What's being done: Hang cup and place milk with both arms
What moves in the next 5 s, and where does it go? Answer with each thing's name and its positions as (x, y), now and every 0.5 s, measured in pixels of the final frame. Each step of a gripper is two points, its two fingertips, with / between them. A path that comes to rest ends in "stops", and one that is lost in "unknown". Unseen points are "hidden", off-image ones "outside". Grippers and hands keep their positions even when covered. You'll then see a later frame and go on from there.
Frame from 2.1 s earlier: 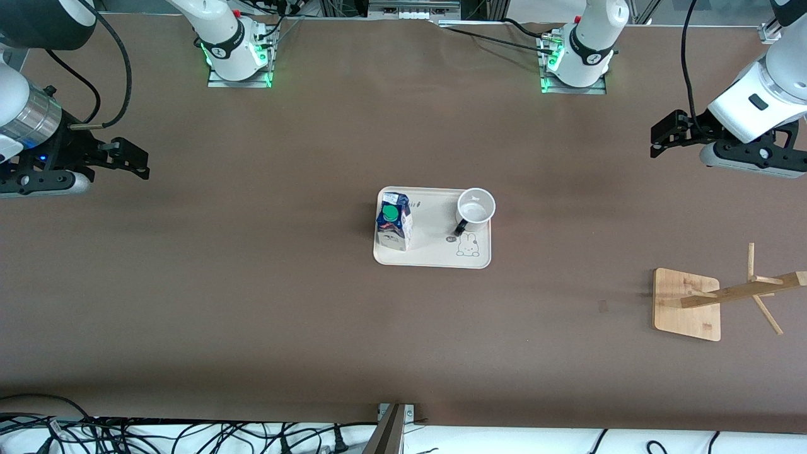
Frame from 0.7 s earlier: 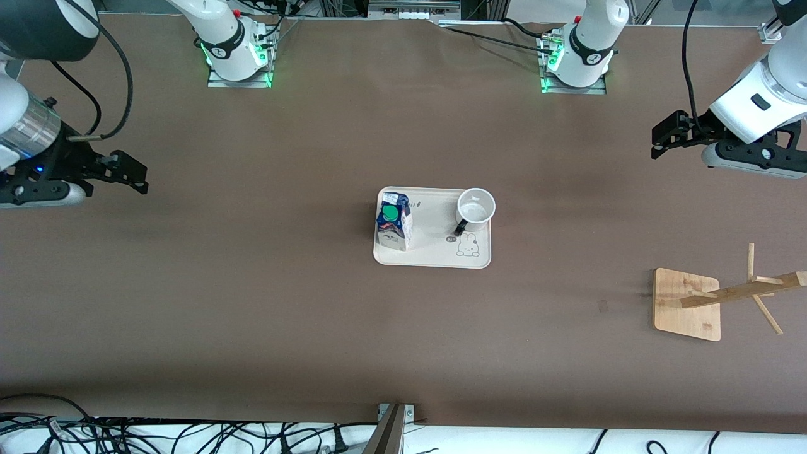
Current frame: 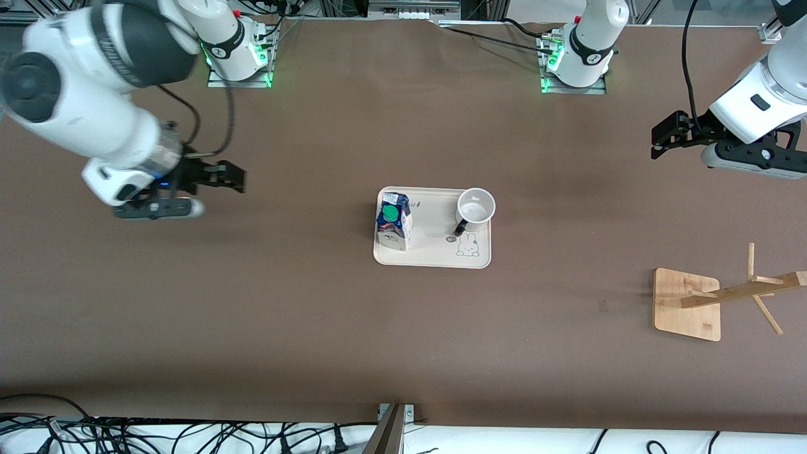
blue and white milk carton: (393, 221) (393, 221) (393, 221) (393, 221) (393, 221) (393, 221) (392, 221) (373, 225) (322, 239) (269, 251) (228, 255)
robot's left gripper: (654, 155)/(706, 164) (654, 155)/(705, 164) (654, 156)/(705, 164) (654, 156)/(705, 164) (654, 156)/(705, 164) (654, 156)/(705, 164) (653, 155)/(704, 164) (653, 155)/(704, 164) (653, 155)/(704, 164) (650, 151)/(701, 160) (611, 145)/(656, 158)
robot's right gripper: (197, 190)/(240, 189) (318, 186)/(358, 194) (365, 192)/(401, 201) (366, 199)/(403, 207) (369, 201)/(405, 209) (370, 206)/(402, 212) (376, 208)/(397, 213) (358, 214)/(380, 217) (301, 232)/(325, 232) (232, 249)/(256, 247) (199, 250)/(223, 248)

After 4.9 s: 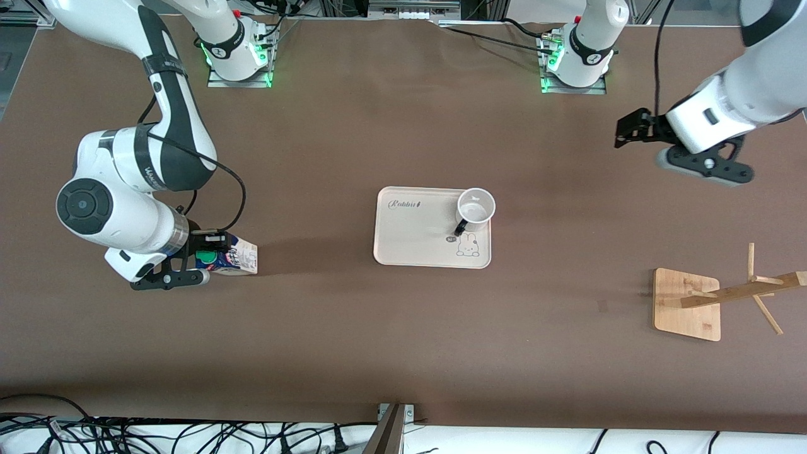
white smiley mug: (475, 209) (475, 209) (475, 209) (475, 209) (475, 209) (475, 209) (475, 209) (475, 212) (477, 218) (557, 243) (646, 259)
robot's left gripper: (616, 144)/(661, 156) (567, 168)/(608, 185) (481, 194)/(518, 212) (444, 197)/(476, 214) (436, 196)/(467, 212) (446, 195)/(477, 209) (455, 197)/(470, 205) (461, 200)/(463, 201) (456, 207)/(458, 208) (541, 234)/(544, 234) (642, 243)/(645, 243)
robot's right gripper: (200, 250)/(224, 248) (201, 250)/(224, 248) (194, 251)/(231, 248) (184, 251)/(224, 247) (161, 234)/(205, 228) (111, 192)/(160, 183) (103, 176)/(152, 168) (100, 176)/(149, 168) (85, 177)/(134, 172) (79, 179)/(128, 175) (81, 182)/(130, 177)

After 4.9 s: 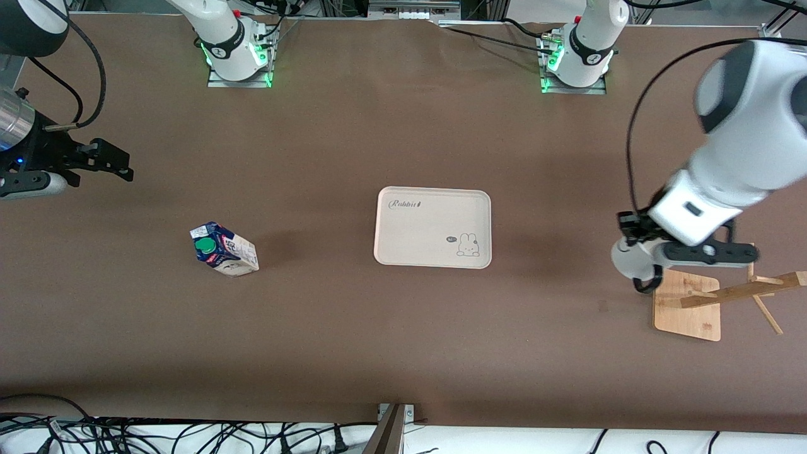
white smiley mug: (639, 260) (698, 254) (721, 245) (734, 250) (747, 255) (752, 260) (747, 264) (742, 269) (740, 287) stops
robot's left gripper: (631, 241)/(634, 242) (690, 238)/(693, 239) (709, 230)/(711, 230) (719, 235)/(722, 235) (737, 243)/(740, 243) (744, 244)/(746, 244) (758, 243)/(767, 242) (732, 236)/(771, 232) (688, 221)/(737, 225) (670, 195)/(719, 204) (673, 165)/(725, 174)

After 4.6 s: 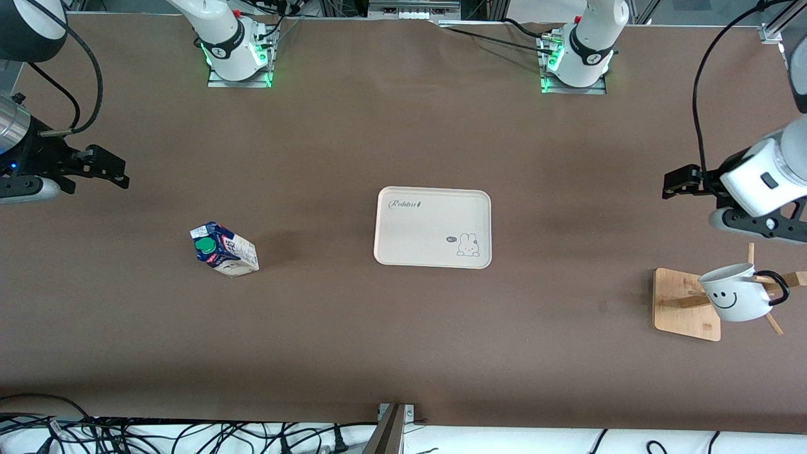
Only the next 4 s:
robot's left gripper: (666, 194)/(716, 204) (674, 161)/(726, 169) (669, 160)/(719, 167) (670, 164)/(720, 166) stops

